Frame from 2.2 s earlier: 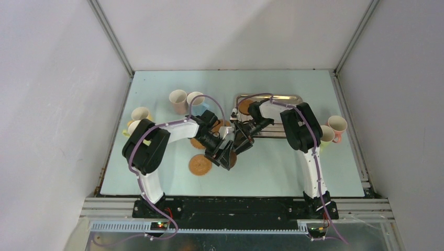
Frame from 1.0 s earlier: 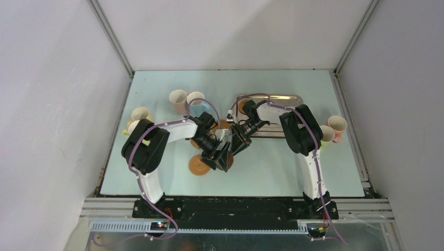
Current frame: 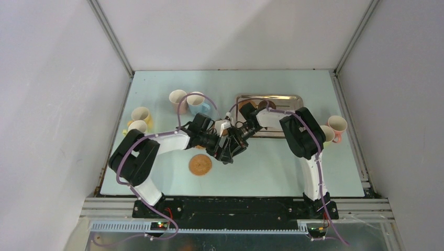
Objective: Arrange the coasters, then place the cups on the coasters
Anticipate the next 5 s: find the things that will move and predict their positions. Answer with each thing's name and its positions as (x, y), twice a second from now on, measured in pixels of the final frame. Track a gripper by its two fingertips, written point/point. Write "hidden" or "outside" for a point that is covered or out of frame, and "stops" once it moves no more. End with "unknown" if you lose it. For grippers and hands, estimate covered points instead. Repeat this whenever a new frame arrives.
dark brown wooden coaster: (230, 148) (237, 136) (248, 126) (272, 124) (267, 126) (262, 127) stops
light brown wooden coaster: (221, 128) (221, 128) (221, 128) (221, 128) (221, 128) (221, 128) (221, 128) (221, 128) (221, 128) (224, 133) (232, 148)
light blue mug: (198, 103) (198, 103) (198, 103) (198, 103) (198, 103) (198, 103) hidden hidden hidden (216, 103) (216, 103)
left gripper: (225, 163)/(232, 163) (223, 159)/(229, 159) (222, 155)/(226, 156) (220, 154)/(225, 155) (220, 154)/(225, 155) (220, 142)/(226, 142) (225, 123)/(232, 120) (229, 127)/(237, 126) (226, 129)/(234, 128) (228, 142)/(237, 143) (232, 162)/(241, 166)
right gripper: (230, 150)/(232, 154) (240, 138)/(242, 141) (252, 128)/(254, 130) (272, 125)/(276, 127) (268, 128)/(273, 132) (269, 126)/(278, 131) (276, 120)/(288, 123) (278, 119)/(289, 123) (277, 119)/(288, 123) (277, 119)/(288, 123) (271, 120)/(280, 124)

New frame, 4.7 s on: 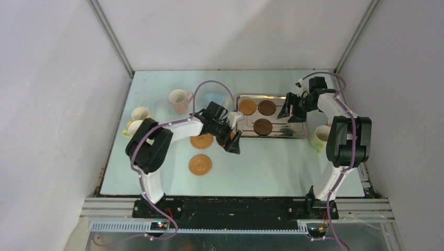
light brown wooden coaster: (227, 138) (238, 159) (238, 159) (238, 159) (238, 159) (237, 158) (236, 158) (237, 153) (248, 129) (246, 122) (244, 123)
left gripper: (231, 152)/(240, 153) (232, 172)/(242, 178) (222, 171)/(231, 178) (226, 172)/(235, 179) (228, 172)/(238, 180) (230, 172)/(239, 179) (230, 171)/(239, 177) (226, 170)/(235, 175) (210, 149)/(217, 149) (200, 144)/(206, 142) (197, 145)/(204, 142)
right gripper: (277, 119)/(288, 123) (265, 121)/(273, 126) (245, 144)/(254, 146) (243, 146)/(249, 151) (241, 147)/(246, 153) (241, 147)/(245, 152) (241, 148)/(244, 152) (243, 147)/(245, 150) (253, 126)/(256, 128) (250, 121)/(254, 122) (253, 120)/(259, 121)

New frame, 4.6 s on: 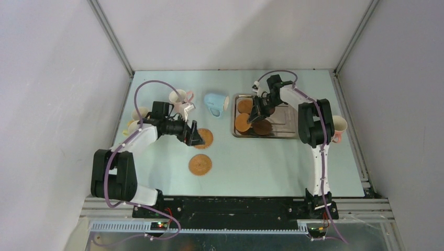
dark brown wooden coaster: (262, 127) (268, 127) (273, 127) (275, 127) (270, 127) (266, 127) stops
woven tan coaster: (200, 164) (200, 164) (200, 164) (200, 164) (200, 164) (200, 164) (200, 165) (203, 168) (208, 173) (213, 178) (214, 178)
left gripper: (198, 145)/(205, 143) (197, 144)/(204, 142) (196, 144)/(203, 141) (195, 144)/(203, 141) (195, 145)/(203, 142) (195, 144)/(203, 142) (195, 145)/(203, 142) (201, 164)/(212, 149) (206, 178)/(221, 156) (207, 183)/(226, 164) (200, 196)/(224, 179)
right gripper: (248, 121)/(251, 123) (255, 119)/(262, 120) (263, 117)/(273, 116) (268, 118)/(280, 118) (267, 125)/(278, 127) (266, 128)/(276, 130) (266, 125)/(276, 126) (271, 120)/(282, 121) (274, 117)/(285, 118) (271, 117)/(281, 118) (269, 118)/(279, 118)

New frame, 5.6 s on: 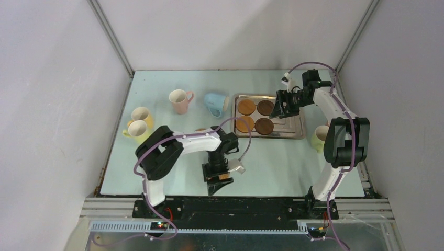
woven tan coaster: (221, 173) (236, 163) (237, 162) (240, 159) (243, 156) (242, 157) (241, 157) (242, 156) (250, 140) (278, 119) (289, 109)
left gripper: (210, 196)/(233, 180) (228, 179)/(243, 161) (224, 180)/(231, 157) (231, 177)/(234, 153) (237, 174)/(238, 150) (238, 176)/(238, 152) (237, 178)/(239, 154) (237, 177)/(239, 153) (230, 161)/(226, 144) (203, 146)/(205, 139) (192, 143)/(198, 140)
right gripper: (269, 118)/(280, 118) (264, 124)/(273, 124) (252, 136)/(260, 137) (249, 141)/(256, 143) (246, 145)/(253, 149) (245, 146)/(250, 149) (245, 146)/(248, 149) (246, 147)/(249, 150) (256, 134)/(259, 136) (283, 116)/(286, 118) (292, 106)/(296, 108)

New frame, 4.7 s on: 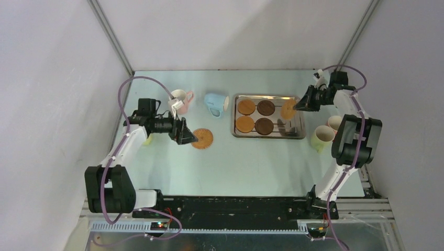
woven tan coaster: (202, 139) (202, 139) (202, 139) (202, 139) (202, 139) (202, 139) (212, 150) (224, 163) (232, 171) stops
left gripper: (192, 143)/(198, 139) (192, 144)/(198, 141) (191, 142)/(197, 139) (190, 140)/(196, 137) (190, 138)/(196, 135) (198, 140)/(207, 139) (214, 154)/(224, 142) (230, 168)/(239, 145) (233, 169)/(243, 145) (223, 193)/(236, 170) (229, 195)/(244, 174)
right gripper: (293, 107)/(296, 110) (292, 105)/(296, 107) (294, 101)/(301, 103) (296, 96)/(306, 99) (291, 92)/(303, 96) (279, 109)/(290, 113) (278, 111)/(289, 115) (279, 112)/(290, 115) (264, 124)/(274, 125) (242, 149)/(250, 150) (241, 149)/(250, 149)

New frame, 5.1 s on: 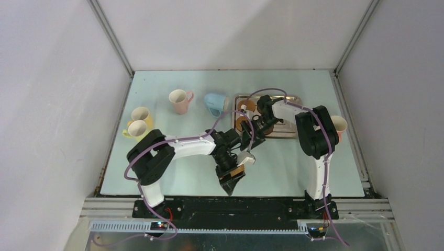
woven tan coaster: (233, 170) (239, 159) (239, 159) (235, 160) (231, 161) (229, 162) (230, 162) (232, 163) stops
left gripper: (230, 196)/(245, 174) (239, 178)/(251, 161) (237, 183)/(250, 164) (237, 184)/(249, 164) (237, 186)/(249, 164) (231, 182)/(242, 160) (215, 171)/(228, 151) (217, 171)/(229, 162) (220, 172)/(230, 173) stops
right gripper: (241, 149)/(250, 149) (246, 138)/(256, 143) (240, 133)/(251, 141) (237, 133)/(248, 140) (235, 132)/(245, 139) (235, 137)/(244, 141) (239, 148)/(247, 149) (242, 147)/(250, 149) (244, 146)/(252, 148) (243, 148)/(249, 151) (241, 150)/(246, 154)

